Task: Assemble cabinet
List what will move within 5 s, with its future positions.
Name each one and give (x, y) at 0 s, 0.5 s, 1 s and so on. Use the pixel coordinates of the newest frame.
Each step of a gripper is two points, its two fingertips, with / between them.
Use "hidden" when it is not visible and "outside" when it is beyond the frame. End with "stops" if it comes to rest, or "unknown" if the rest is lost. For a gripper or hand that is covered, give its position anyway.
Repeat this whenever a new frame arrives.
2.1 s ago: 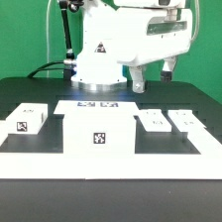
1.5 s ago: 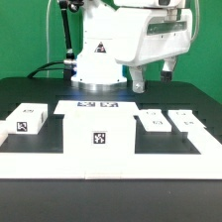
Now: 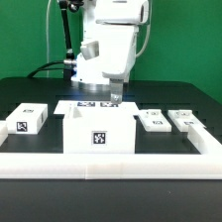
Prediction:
white cabinet body: (100, 128) (100, 128) (100, 128) (100, 128) (100, 128) (100, 128) (99, 126) (95, 125) (109, 128) (123, 132) (138, 134)
gripper: (117, 102)/(122, 93) (115, 102)/(119, 93) (115, 104)/(116, 95) (111, 111)/(112, 99) (106, 121)/(108, 107) (105, 124)/(108, 109) (106, 118)/(107, 115) (107, 117)/(107, 116) (109, 118)/(109, 118) (135, 126)/(135, 125) (135, 126)/(135, 125)

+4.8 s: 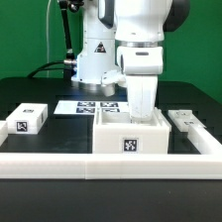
white cabinet body: (131, 134) (150, 136) (169, 137) (173, 138) stops
gripper: (135, 126)/(135, 125) (149, 128)/(149, 128) (170, 133)/(170, 133) (172, 136)/(171, 134) (175, 142)/(167, 128) (174, 143)/(165, 126) (176, 116)/(169, 103) (180, 108)/(174, 98) (183, 111)/(177, 101) (187, 115)/(181, 105) (189, 121)/(183, 111)

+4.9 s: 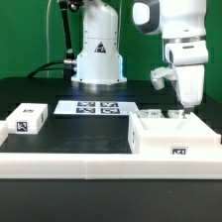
white cabinet door: (187, 121) (187, 121) (188, 121) (185, 113) (183, 106) (173, 105) (173, 105) (173, 106) (173, 107) (173, 107) (174, 110)
gripper: (189, 120)/(183, 109) (187, 123)/(182, 113) (185, 120)/(184, 116) (185, 119)/(184, 118) (181, 103)/(181, 102) (168, 101)/(168, 100) (171, 100)/(170, 100) (170, 102)/(170, 101) (169, 102)/(169, 102) (170, 102)/(169, 102) (168, 106)/(167, 105)

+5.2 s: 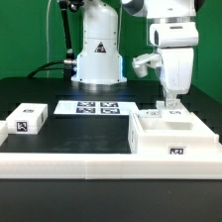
white cabinet door: (174, 111) (175, 112) (177, 116) (179, 119) (184, 123) stops
gripper: (170, 108)/(169, 107) (170, 108)/(170, 107) (173, 112)/(172, 111) (174, 114)/(174, 113) (178, 120)/(177, 118) (179, 122)/(178, 120) (182, 128)/(174, 115) (182, 122)/(174, 109) (171, 101)/(164, 92) (166, 104)/(162, 94) (159, 104)/(155, 95)

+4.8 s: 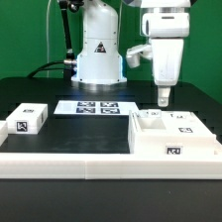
white cabinet door: (155, 120) (155, 120) (155, 120) (155, 120) (155, 120) (154, 115) (151, 105) (147, 104) (146, 106) stops
gripper: (163, 104)/(159, 95) (156, 109)/(153, 99) (156, 118)/(153, 107) (154, 121)/(153, 112) (154, 117)/(153, 116) (154, 117)/(154, 116) (151, 101)/(151, 100) (145, 100)/(145, 99) (146, 102)/(146, 101) stops

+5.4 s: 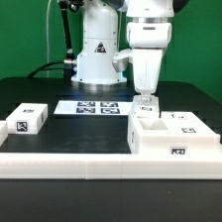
white cabinet door: (146, 108) (144, 107) (144, 106) (145, 107) (147, 108) (148, 109) (148, 110) (149, 113) (150, 115) (152, 119) (155, 124)
gripper: (145, 103)/(145, 102) (143, 103)/(143, 102) (144, 102)/(144, 101) (145, 100)/(145, 99) (145, 102)/(145, 101) (147, 104)/(147, 103) (146, 105)/(146, 104) (147, 108)/(147, 107) (148, 111)/(147, 110) (149, 113)/(148, 112) (152, 120)/(152, 119)

